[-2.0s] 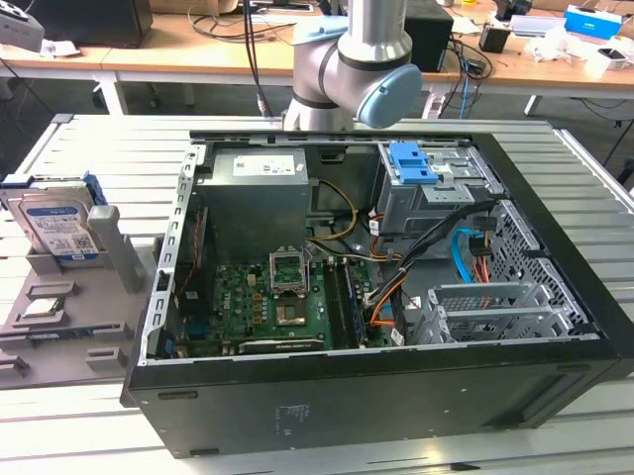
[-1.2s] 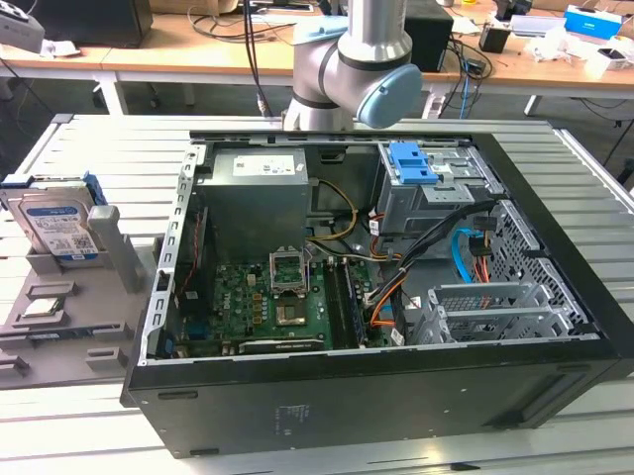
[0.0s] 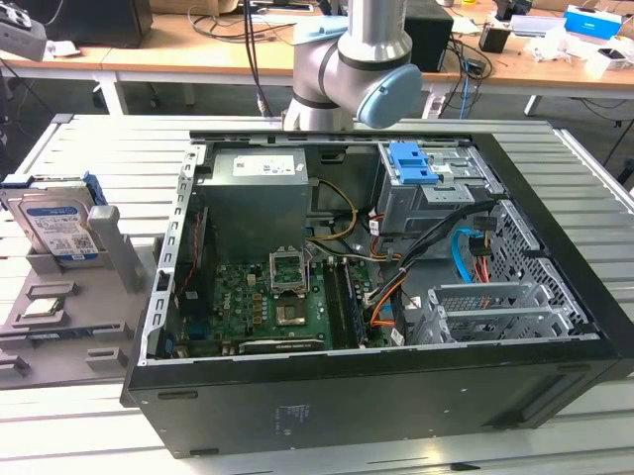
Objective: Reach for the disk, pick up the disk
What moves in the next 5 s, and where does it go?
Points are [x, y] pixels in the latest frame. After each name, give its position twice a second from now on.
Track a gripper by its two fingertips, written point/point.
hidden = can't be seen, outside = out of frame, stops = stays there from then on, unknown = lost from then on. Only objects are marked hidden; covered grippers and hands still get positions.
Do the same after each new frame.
black robot gripper: outside outside [20, 150]/[2, 174] [22, 152]/[3, 175] [24, 153]/[5, 177] [26, 155]/[7, 178] [27, 157]/[8, 180] [28, 159]/[10, 182] [30, 161]/[12, 184] stops

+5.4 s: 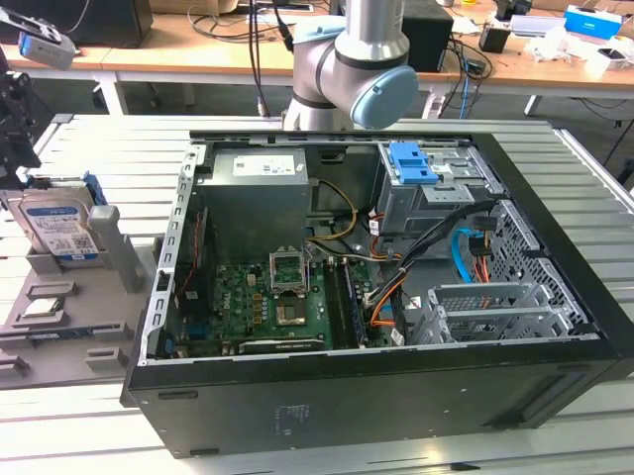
black robot gripper: [34, 166]/[16, 190] [36, 172]/[19, 195] [39, 178]/[22, 201] [42, 184]/[27, 207] [42, 188]/[29, 209] [42, 191]/[30, 210] [42, 195]/[32, 212] stops

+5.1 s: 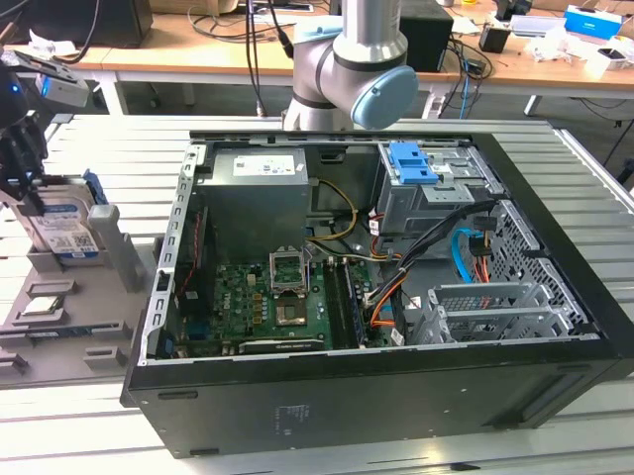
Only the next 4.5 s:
hard disk in blue caddy: [61, 220] [60, 214] [58, 210] [56, 205] [54, 199] [52, 192] [50, 185] [47, 179] [45, 173] [42, 166]
black robot gripper: [42, 199]/[35, 214] [38, 193]/[30, 209] [36, 189]/[28, 205] [33, 183]/[24, 199] [29, 177]/[20, 192] [26, 169]/[16, 185] [22, 161]/[12, 177] [18, 155]/[8, 171] [15, 148]/[5, 164] [11, 142]/[2, 157]

